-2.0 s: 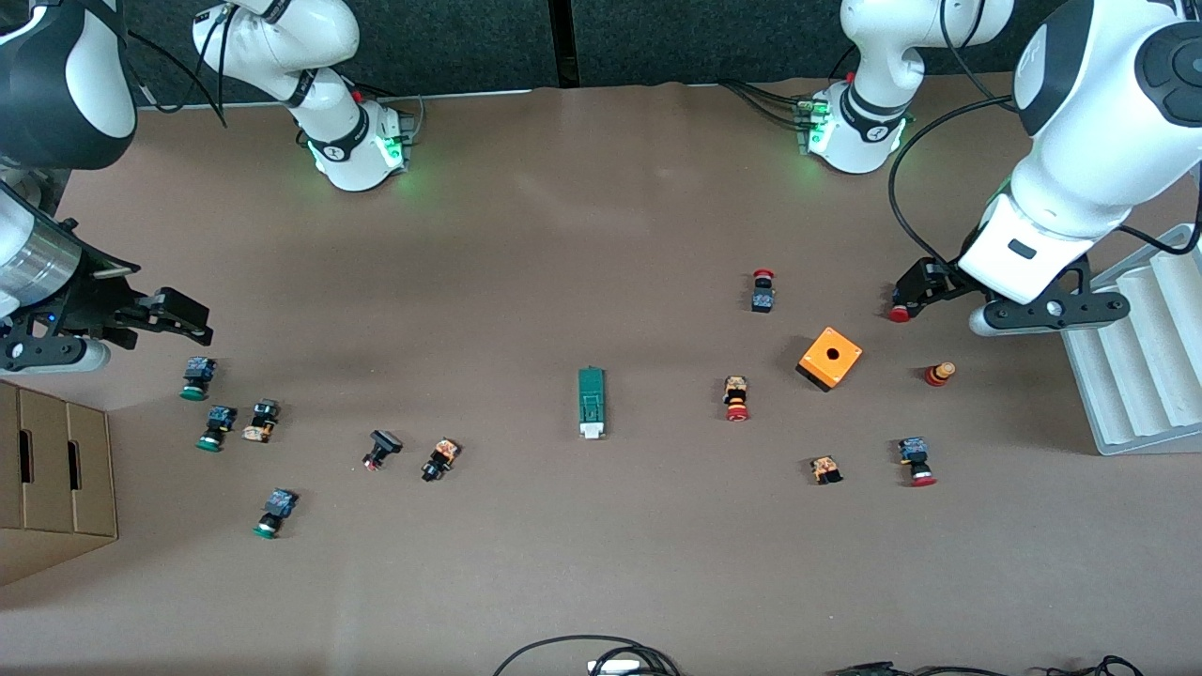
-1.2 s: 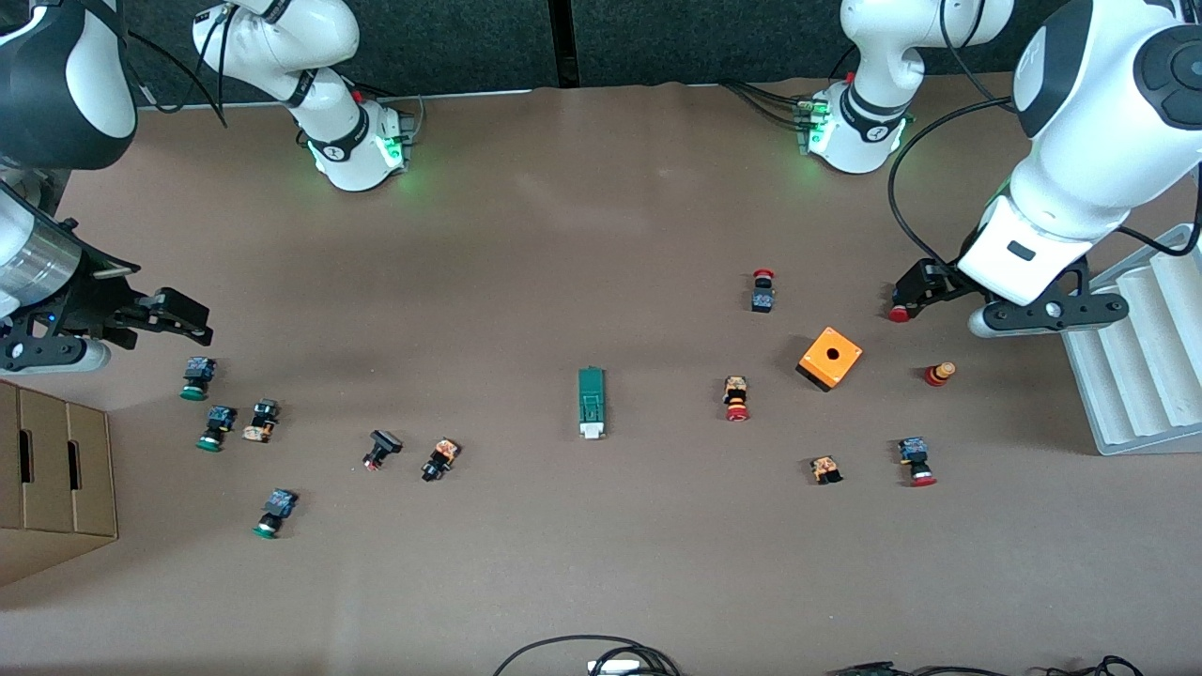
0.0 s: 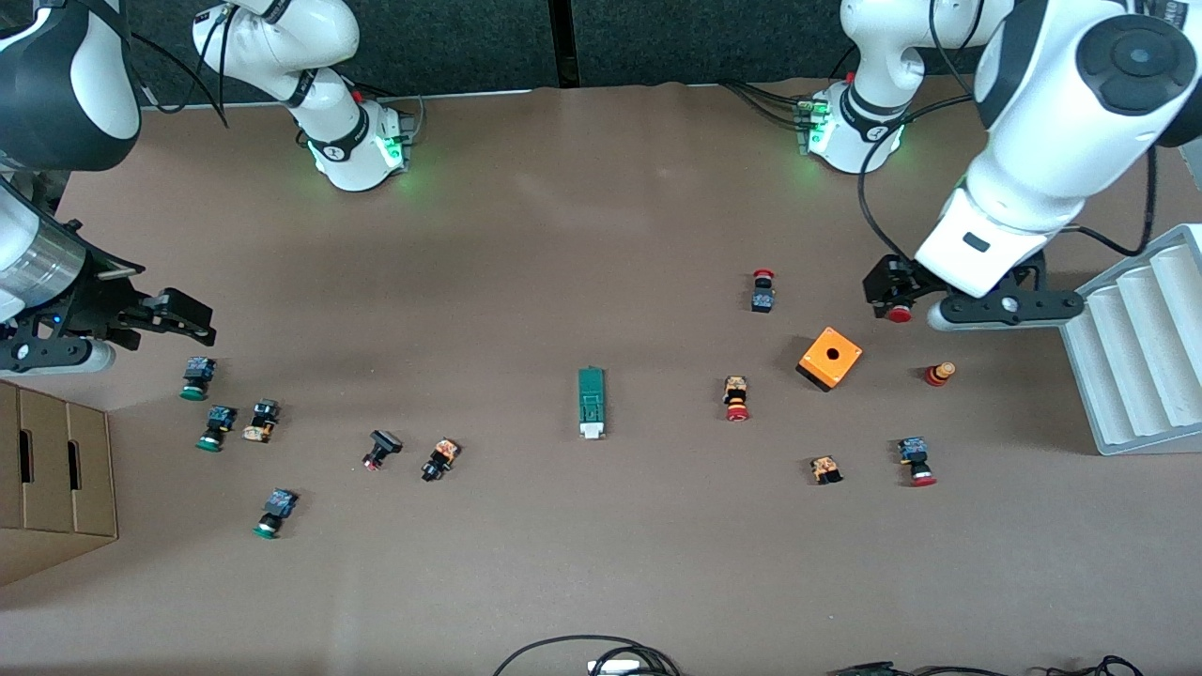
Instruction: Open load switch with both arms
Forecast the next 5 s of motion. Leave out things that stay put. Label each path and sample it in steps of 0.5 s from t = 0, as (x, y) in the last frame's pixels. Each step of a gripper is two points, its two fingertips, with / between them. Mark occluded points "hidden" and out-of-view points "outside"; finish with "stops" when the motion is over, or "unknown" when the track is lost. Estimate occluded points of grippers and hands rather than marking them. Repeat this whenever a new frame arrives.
robot's left gripper: (877, 314)/(951, 310) (779, 308)/(849, 297) (687, 321)/(753, 309) (610, 334)/(671, 321) (577, 343)/(633, 334) (561, 365)/(613, 362) (564, 376)/(612, 373) (562, 386)/(609, 382) stops
robot's right gripper: (141, 346)/(210, 342) (138, 346)/(207, 342) (137, 346)/(207, 342) (137, 346)/(207, 342) (137, 346)/(206, 342) (132, 347)/(201, 344) (129, 355)/(197, 354) (191, 384)/(255, 385) (321, 380)/(370, 406) (430, 386)/(464, 430) (520, 404)/(539, 454)

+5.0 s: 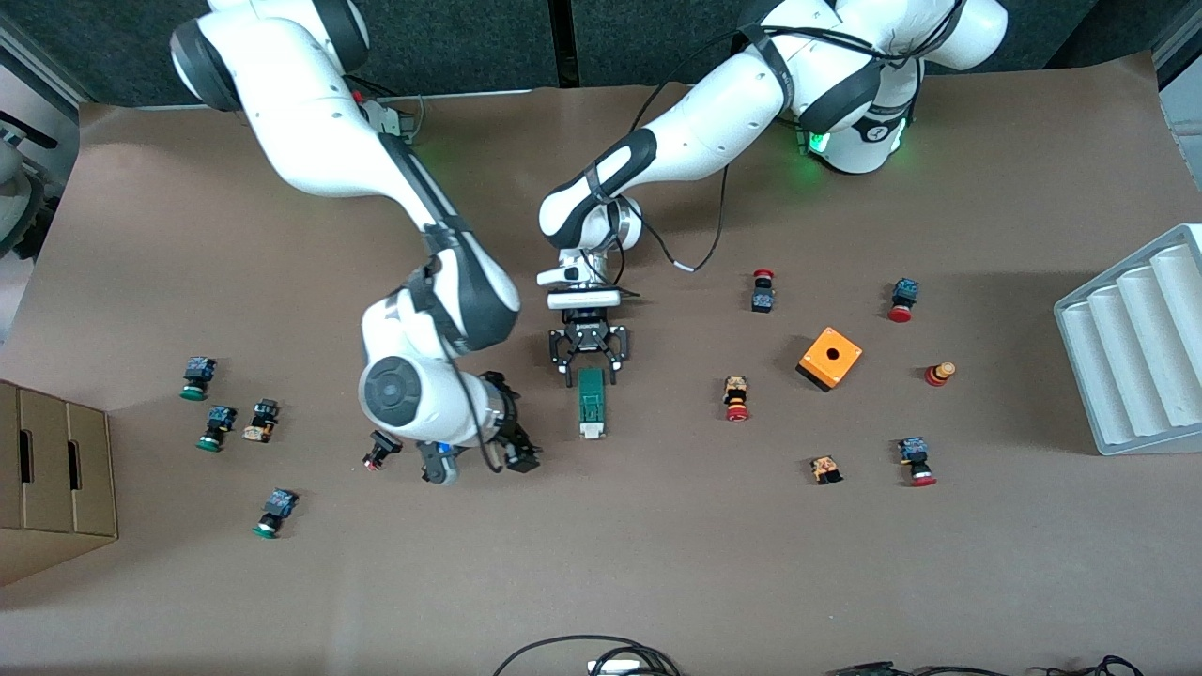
robot's right gripper: (518, 403)/(537, 453) (562, 411)/(572, 463) (571, 412)/(576, 464) (583, 409)/(584, 459) (585, 410)/(586, 459) (594, 406)/(597, 448) (594, 406)/(596, 445) (595, 409)/(597, 442) (596, 412)/(597, 441) (596, 416)/(597, 439) (596, 423)/(596, 438)

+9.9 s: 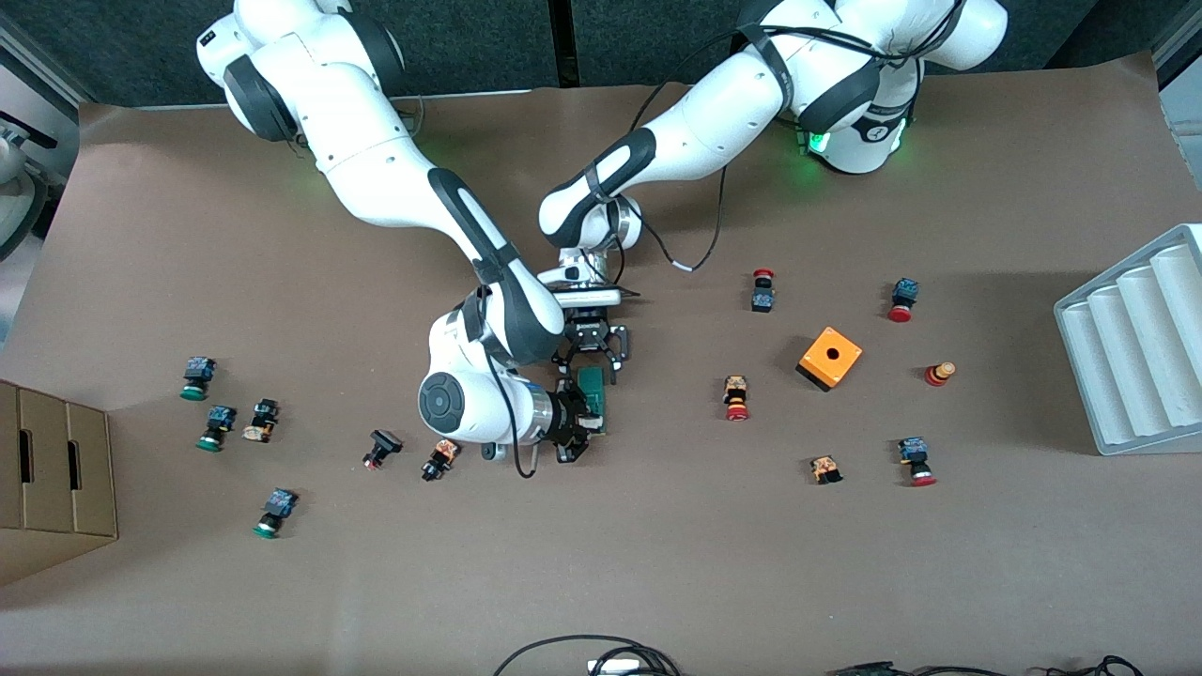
robot's right gripper: (593, 417)/(594, 429) (591, 394)/(592, 406) (590, 393)/(591, 406) (590, 386)/(592, 402) (590, 382)/(592, 401) (590, 378)/(593, 397) (591, 379)/(593, 394) stops

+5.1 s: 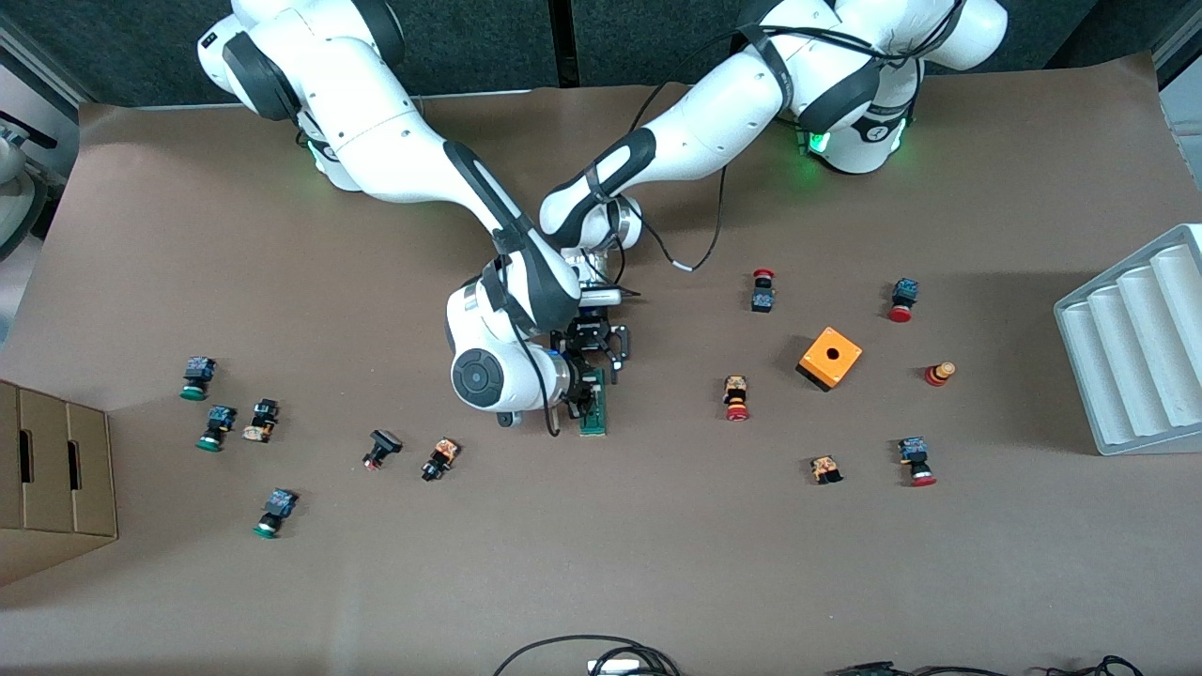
robot's left gripper: (571, 389)/(611, 387) (571, 389)/(611, 387) (571, 389)/(611, 387) (570, 389)/(612, 386) (567, 384)/(614, 379) (563, 369)/(610, 362) (574, 363)/(621, 363) (600, 348)/(649, 363) (647, 339)/(703, 363) (781, 311)/(853, 333) (880, 306)/(954, 325)
robot's right gripper: (592, 373)/(594, 385) (587, 371)/(591, 395) (548, 365)/(568, 415) (434, 372)/(476, 411) (311, 362)/(366, 383) (200, 346)/(262, 351) (160, 321)/(228, 315) (134, 330)/(203, 319) (122, 331)/(191, 321) (112, 331)/(182, 322) (109, 333)/(179, 324)

